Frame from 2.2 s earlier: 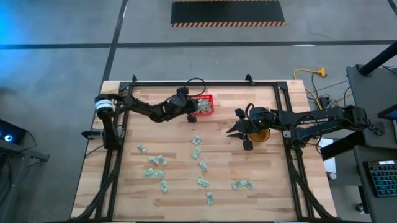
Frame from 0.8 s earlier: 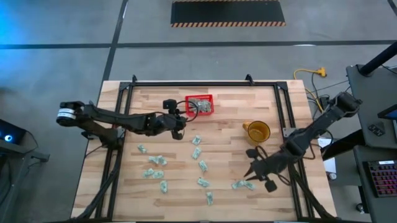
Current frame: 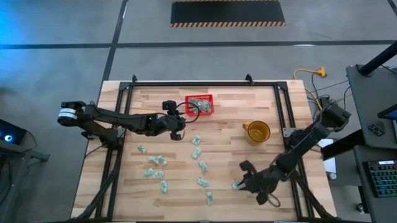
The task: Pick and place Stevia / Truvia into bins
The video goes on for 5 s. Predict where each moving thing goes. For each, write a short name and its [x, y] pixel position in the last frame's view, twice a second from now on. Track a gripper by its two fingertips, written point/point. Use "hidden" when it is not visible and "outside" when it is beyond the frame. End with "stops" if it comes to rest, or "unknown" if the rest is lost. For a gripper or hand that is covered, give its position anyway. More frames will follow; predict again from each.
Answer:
green sweetener packet: [238, 185] [238, 185] hidden hidden hidden hidden [203, 110] [202, 103] stops
robot's left gripper: [184, 113]/[185, 118] [183, 113]/[184, 118] [183, 113]/[184, 118] [183, 113]/[184, 118] [183, 113]/[184, 118] [178, 114]/[179, 119] [172, 117]/[173, 122] [172, 117]/[173, 122] [172, 118]/[174, 123] [172, 138]/[172, 143] [164, 154]/[164, 159]
robot's right gripper: [238, 189]/[237, 186] [235, 188]/[234, 184] [237, 189]/[235, 182] [235, 186]/[234, 182] [231, 180]/[230, 180] [211, 151]/[211, 151] [203, 112]/[203, 112] [204, 101]/[204, 101] [202, 104]/[203, 100] [213, 128]/[212, 123] [220, 152]/[218, 147]

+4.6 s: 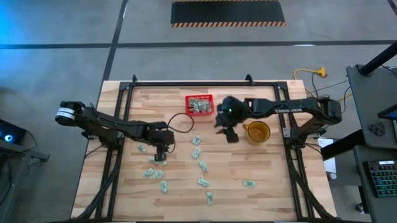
green sweetener packet: [162, 160] hidden hidden hidden hidden hidden hidden [197, 104] stops
robot's left gripper: [169, 142]/[170, 147] [164, 157]/[164, 162] [164, 157]/[163, 162] [163, 157]/[162, 162] [164, 160]/[164, 160] [183, 137]/[183, 137] [192, 109]/[192, 110] [194, 101]/[194, 102] [200, 100]/[200, 100] [197, 102]/[197, 102] [196, 101]/[197, 105]
robot's right gripper: [216, 134]/[215, 129] [221, 154]/[219, 150] [223, 157]/[221, 153] [223, 156]/[221, 154] [223, 156]/[222, 154] [223, 156]/[222, 154] [225, 161]/[224, 159] [224, 162]/[223, 159] [224, 162]/[223, 159] [223, 162]/[222, 159] [227, 169]/[226, 167]

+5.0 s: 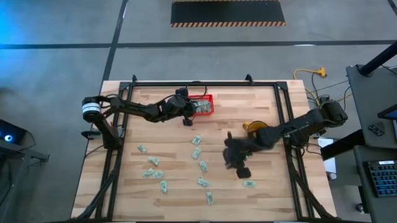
green sweetener packet: [249, 183] [249, 183] [249, 183] [249, 183] [249, 183] [249, 183] hidden hidden hidden [207, 111] [206, 108]
robot's left gripper: [196, 101]/[197, 105] [194, 101]/[195, 105] [194, 101]/[195, 105] [194, 101]/[195, 105] [194, 102]/[194, 105] [194, 102]/[194, 105] [194, 102]/[194, 105] [190, 102]/[191, 105] [181, 111]/[182, 115] [183, 132]/[184, 136] [184, 137]/[185, 141]
robot's right gripper: [227, 169]/[226, 167] [243, 188]/[243, 186] [247, 186]/[247, 183] [247, 187]/[247, 180] [249, 185]/[249, 177] [249, 183]/[249, 180] [245, 182]/[245, 181] [228, 167]/[228, 166] [219, 129]/[219, 128] [208, 113]/[208, 112] [209, 107]/[209, 106]

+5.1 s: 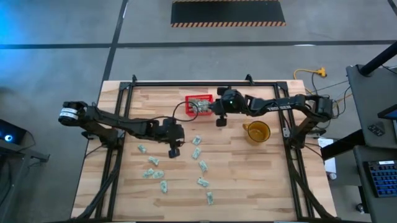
green sweetener packet: [197, 141] [197, 141] [197, 141] [197, 141] [197, 141] [197, 141] [197, 141] [199, 141] [200, 141] [199, 131] [197, 120]
robot's left gripper: [184, 137]/[185, 141] [185, 137]/[185, 140] [184, 136]/[185, 140] [184, 136]/[185, 140] [189, 136]/[190, 140] [194, 133]/[195, 137] [194, 140]/[195, 144] [197, 139]/[197, 143] [198, 140]/[198, 143] [197, 141]/[197, 142] [197, 129]/[197, 129]
robot's right gripper: [208, 107]/[208, 106] [208, 104]/[208, 103] [205, 103]/[205, 102] [206, 106]/[207, 102] [215, 117]/[215, 111] [227, 133]/[227, 128] [227, 135]/[227, 131] stops

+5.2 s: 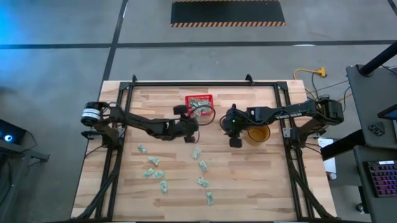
green sweetener packet: [197, 115] [195, 100] [198, 102] stops
robot's left gripper: [195, 117]/[195, 118] [192, 102]/[192, 103] [192, 101]/[193, 102] [190, 103]/[192, 108] [182, 120]/[183, 126] [174, 127]/[176, 133] stops
robot's right gripper: [225, 134]/[225, 132] [220, 139]/[219, 136] [220, 143]/[219, 141] [218, 148]/[217, 145] [207, 158]/[205, 154] [200, 159]/[197, 154] [198, 157]/[195, 152] [198, 156]/[197, 153] [201, 151]/[201, 150] [203, 129]/[203, 129] [205, 105]/[205, 105]

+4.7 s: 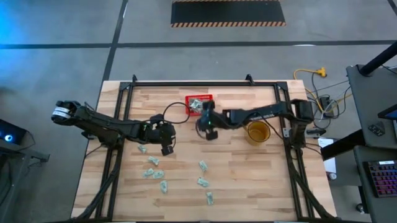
robot's left gripper: [173, 130]/[175, 136] [173, 130]/[175, 136] [173, 130]/[175, 136] [176, 129]/[177, 135] [164, 143]/[165, 149] [155, 153]/[155, 159] [157, 158]/[157, 164] [156, 160]/[156, 162] [160, 157]/[160, 158] [186, 134]/[186, 134] [196, 106]/[196, 106]
robot's right gripper: [201, 119]/[201, 119] [204, 104]/[204, 104] [204, 105]/[204, 104] [205, 108]/[206, 104] [212, 136]/[212, 131] [219, 161]/[218, 157] [226, 162]/[225, 160] stops

